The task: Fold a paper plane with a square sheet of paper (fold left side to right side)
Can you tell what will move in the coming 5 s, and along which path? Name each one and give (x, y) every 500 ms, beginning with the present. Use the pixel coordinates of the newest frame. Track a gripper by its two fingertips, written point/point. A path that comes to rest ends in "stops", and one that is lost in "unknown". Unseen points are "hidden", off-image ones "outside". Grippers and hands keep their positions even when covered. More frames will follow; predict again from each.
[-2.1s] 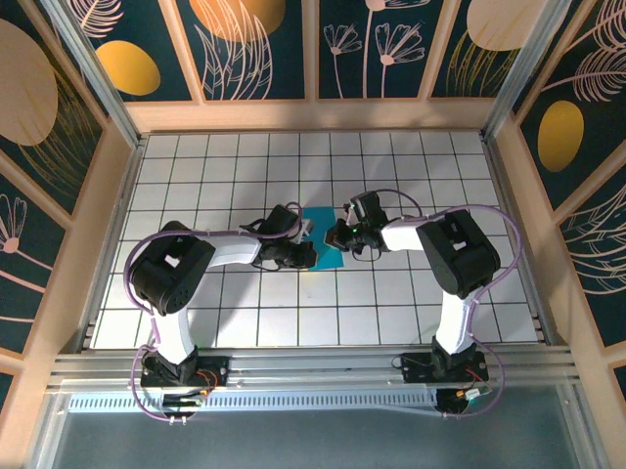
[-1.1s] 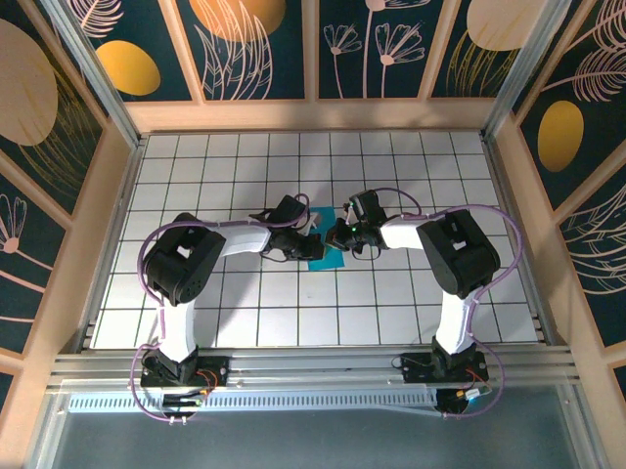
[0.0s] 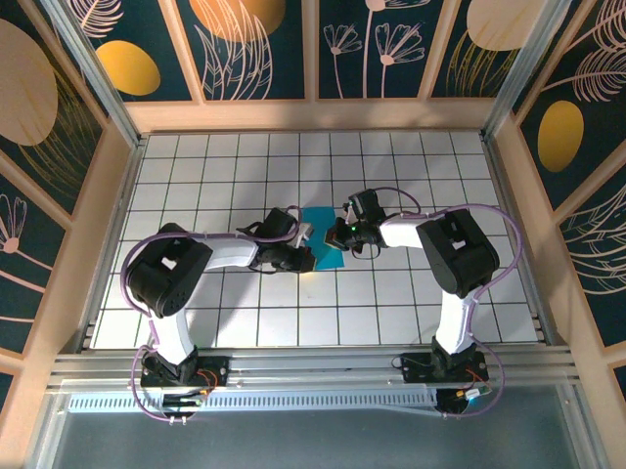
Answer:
blue paper sheet: (322, 238) (322, 238) (322, 238) (322, 238) (322, 238) (321, 238) (314, 237) (311, 236) (310, 236) (309, 235) (311, 231)
robot's left gripper: (312, 268)/(312, 268) (309, 272)/(309, 272) (298, 262)/(298, 262) (292, 241)/(302, 239) (303, 238)/(310, 236) (309, 235)/(309, 235) (304, 231)/(304, 231) (302, 230)/(302, 230) (301, 230)/(301, 230) (296, 235)/(296, 235) (285, 236)/(298, 232)
robot's right gripper: (327, 243)/(327, 243) (327, 243)/(327, 243) (327, 242)/(327, 242) (336, 214)/(349, 221) (349, 230)/(366, 240) (346, 230)/(359, 238) (326, 227)/(336, 234) (317, 230)/(327, 239) (310, 223)/(319, 232) (311, 226)/(317, 231) (315, 229)/(315, 229)

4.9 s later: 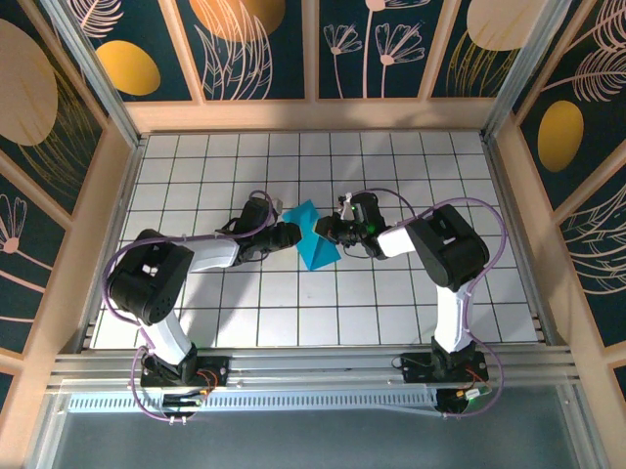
blue paper sheet: (310, 235) (315, 210) (318, 177) (318, 161) (317, 163) (315, 171) (303, 200) (303, 232) (308, 243) stops
robot's left gripper: (290, 237)/(298, 234) (263, 212)/(286, 202) (291, 195)/(297, 185) (314, 190)/(315, 185) (313, 189)/(314, 188) (307, 189)/(307, 189) (298, 225)/(298, 225) (298, 249)/(298, 249) (314, 257)/(325, 259) (307, 223)/(323, 219) (273, 226)/(285, 217)
robot's right gripper: (314, 229)/(315, 230) (321, 195)/(322, 195) (335, 154)/(335, 154) (328, 157)/(328, 157) (328, 157)/(329, 158) (355, 168)/(366, 173) (401, 195)/(425, 206) (406, 202)/(431, 214) (403, 204)/(427, 216) (378, 214)/(388, 220) (328, 245)/(328, 246)

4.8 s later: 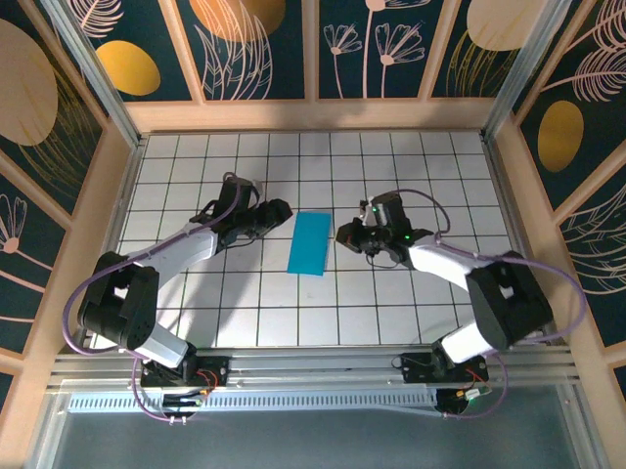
robot's left gripper: (278, 222)/(290, 213) (273, 229)/(285, 219) (274, 233)/(286, 225) (282, 249)/(291, 244) (290, 256)/(296, 252) (293, 256)/(298, 253) (295, 256)/(299, 254) (296, 254)/(296, 254) (297, 251)/(297, 251) stops
robot's right gripper: (336, 237)/(336, 238) (322, 242)/(323, 242) (321, 249)/(321, 249) (323, 249)/(323, 249) (324, 249)/(324, 249) (324, 249)/(324, 249) (324, 249)/(324, 249) (324, 248)/(324, 248) (319, 239)/(336, 235) (309, 290)/(330, 271) (301, 273)/(316, 258)

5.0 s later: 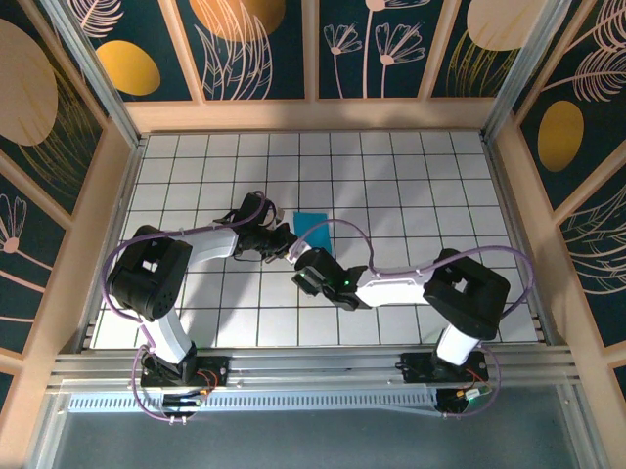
robot's left gripper: (299, 249)/(299, 249) (299, 249)/(299, 249) (291, 244)/(296, 241) (294, 223)/(295, 222) (306, 244)/(306, 244) stops
robot's right gripper: (301, 273)/(316, 257) (303, 268)/(306, 265) (304, 272)/(304, 272) (303, 275)/(303, 275) (301, 278)/(301, 277) (310, 271)/(310, 271) (317, 262)/(317, 262) stops

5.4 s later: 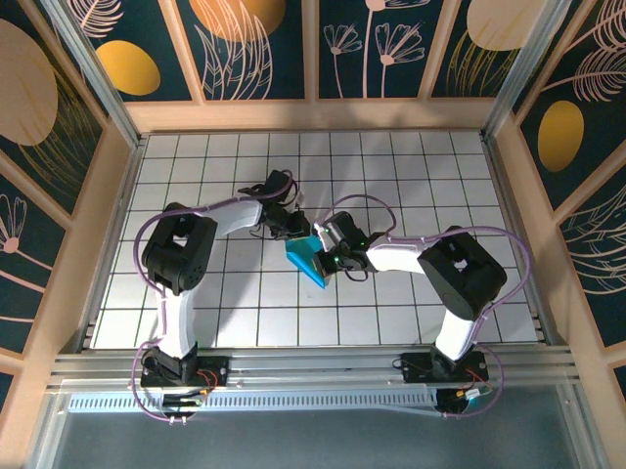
robot's left gripper: (303, 236)/(306, 235) (293, 237)/(294, 237) (303, 257)/(304, 257) (303, 263)/(304, 262) stops
robot's right gripper: (318, 264)/(318, 264) (318, 264)/(318, 264) (318, 264)/(318, 263) (318, 264)/(318, 264) (317, 263)/(317, 263) (317, 260)/(319, 259) (321, 244)/(323, 244) (315, 279)/(316, 279) (316, 282)/(316, 282) stops

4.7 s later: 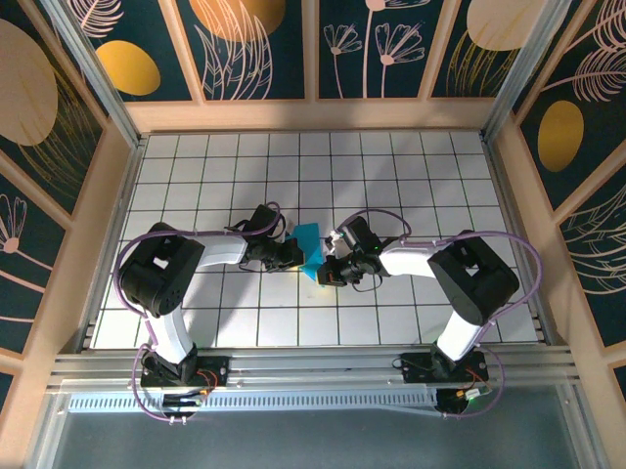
robot's left gripper: (302, 263)/(302, 263) (302, 263)/(302, 263) (302, 263)/(302, 263) (302, 263)/(302, 263) (299, 256)/(301, 255) (310, 269)/(310, 269) (314, 273)/(314, 273) (314, 270)/(314, 270) (314, 269)/(314, 269) (295, 253)/(295, 253) (277, 236)/(277, 236)

